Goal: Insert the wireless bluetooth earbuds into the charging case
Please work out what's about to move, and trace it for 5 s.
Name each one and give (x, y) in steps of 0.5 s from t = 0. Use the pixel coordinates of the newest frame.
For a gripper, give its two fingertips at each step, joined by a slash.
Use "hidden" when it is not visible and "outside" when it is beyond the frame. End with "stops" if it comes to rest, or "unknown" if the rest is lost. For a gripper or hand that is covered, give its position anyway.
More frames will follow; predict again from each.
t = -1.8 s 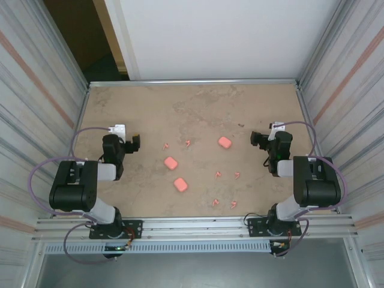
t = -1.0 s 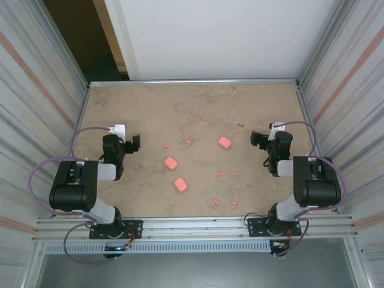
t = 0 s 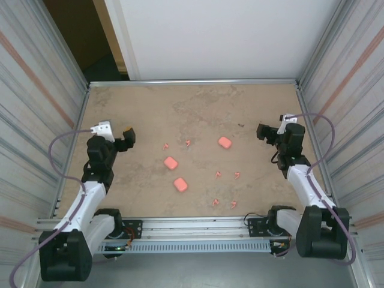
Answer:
pink charging case: (224, 142) (224, 142) hidden hidden hidden hidden hidden (205, 143) (193, 147) stops
robot's left gripper: (108, 131)/(129, 129) (133, 148)/(148, 143) (156, 158)/(170, 157) (152, 158)/(167, 156) (150, 158)/(166, 157) (150, 158)/(166, 156) (151, 157)/(166, 155) (163, 150)/(171, 151) (175, 150)/(181, 153) (187, 151)/(193, 155) (191, 150)/(195, 153)
robot's right gripper: (263, 125)/(284, 129) (242, 139)/(262, 138) (227, 147)/(244, 141) (220, 146)/(234, 138) (220, 150)/(231, 141) (223, 148)/(230, 142) (219, 149)/(225, 143) (206, 147)/(210, 139) (198, 151)/(201, 142) (197, 153)/(201, 143) (196, 154)/(199, 144)

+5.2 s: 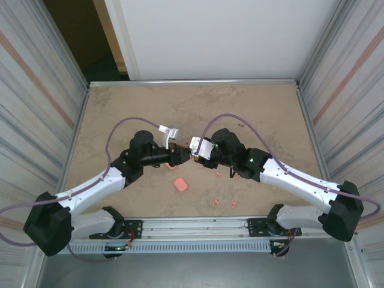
pink charging case: (192, 149) (192, 146) (187, 146) (190, 148) (190, 148) (190, 148) (180, 149) (171, 150) stops
robot's left gripper: (192, 151)/(195, 152) (191, 149)/(193, 150) (185, 149)/(186, 152) (187, 150)/(189, 154) (188, 151)/(190, 155) (188, 151)/(190, 155) (181, 150)/(183, 154) (169, 154)/(171, 158) stops
robot's right gripper: (196, 154)/(199, 144) (198, 158)/(204, 142) (210, 155)/(220, 138) (197, 153)/(203, 139) (193, 149)/(198, 136) (194, 140)/(200, 129) (204, 143)/(212, 133) (217, 161)/(226, 158) (216, 169)/(225, 168) (211, 168)/(220, 167) (211, 171)/(219, 170)

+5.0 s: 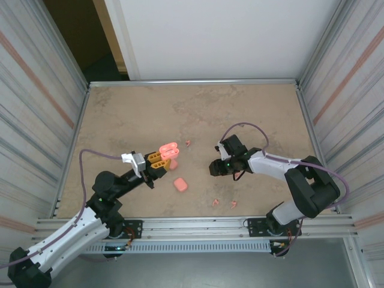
pink charging case: (169, 152) (169, 151) (169, 151) (172, 152) (177, 154) (182, 155) stops
pink earbud: (218, 175) hidden hidden hidden hidden (206, 151) (195, 149) (186, 152) (183, 153) (182, 154) (180, 153)
robot's left gripper: (168, 156)/(170, 160) (168, 156)/(170, 160) (168, 156)/(170, 160) (168, 156)/(171, 160) (175, 158)/(177, 162) (179, 159)/(182, 162) (183, 159)/(184, 162) stops
robot's right gripper: (211, 171)/(219, 169) (213, 174)/(219, 172) (215, 174)/(218, 173) (215, 173)/(218, 172) (214, 159)/(217, 158) (209, 147)/(211, 146) (197, 147)/(199, 145) (188, 148)/(190, 146) (184, 149)/(186, 147) (183, 151)/(185, 149) (181, 155)/(186, 150)

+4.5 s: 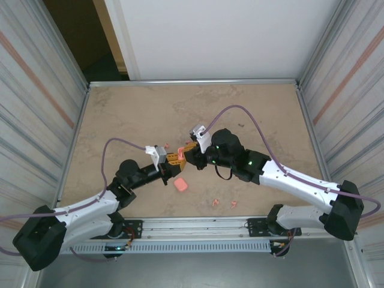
pink charging case: (185, 155) (183, 153) (181, 151) (180, 149) (180, 146) (180, 143) (181, 143) (181, 143) (181, 143) (180, 143) (180, 148)
pink earbud: (182, 154) (180, 153) (177, 152) (176, 151) (176, 148) (176, 146) (177, 146) (177, 146) (177, 146) (176, 146) (176, 151)
robot's left gripper: (183, 158)/(185, 161) (183, 158)/(185, 162) (182, 157)/(184, 161) (174, 154)/(176, 157) (174, 152)/(176, 156) (178, 147)/(180, 152) (178, 147)/(180, 152) (178, 147)/(180, 152) (178, 147)/(180, 152) (178, 148)/(180, 152) (179, 154)/(181, 158)
robot's right gripper: (183, 151)/(185, 149) (181, 155)/(186, 149) (188, 149)/(196, 141) (218, 148)/(228, 146) (235, 158)/(245, 160) (239, 163)/(248, 166) (237, 169)/(243, 171) (236, 170)/(241, 172) (235, 171)/(240, 173) (235, 171)/(238, 172) (227, 162)/(230, 162)

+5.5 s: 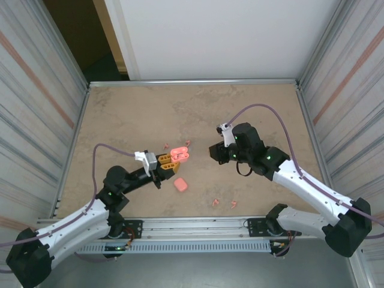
pink earbud: hidden hidden (191, 151) (189, 153) (187, 155) (187, 157) (187, 156) (188, 156) (188, 157) (189, 157) hidden
robot's right gripper: (209, 149)/(212, 147) (199, 148)/(201, 146) (192, 150)/(195, 147) (189, 152)/(191, 149) (188, 154)/(190, 151) (187, 157)/(191, 151) (191, 149)/(202, 138) (194, 154)/(202, 144) (187, 160)/(192, 149) stops

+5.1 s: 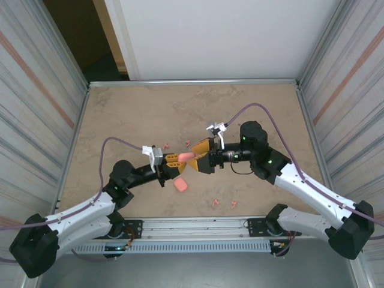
pink charging case: (186, 158) (178, 147) (169, 136) (165, 128) (167, 123) (170, 125) (172, 127) stops
robot's left gripper: (184, 160)/(185, 164) (184, 157)/(185, 161) (171, 144)/(174, 146) (163, 126)/(165, 127) (166, 123)/(168, 123) (167, 125)/(170, 125) (166, 127)/(170, 126) (163, 128)/(168, 127) (152, 129)/(160, 129) (140, 144)/(151, 144) (138, 150)/(149, 149)
robot's right gripper: (190, 162)/(192, 150) (196, 158)/(200, 146) (205, 149)/(215, 143) (208, 151)/(220, 148) (210, 151)/(223, 149) (211, 153)/(225, 151) (213, 156)/(227, 155) (209, 165)/(226, 161) (189, 182)/(206, 173) (176, 189)/(191, 179) (177, 191)/(188, 182)

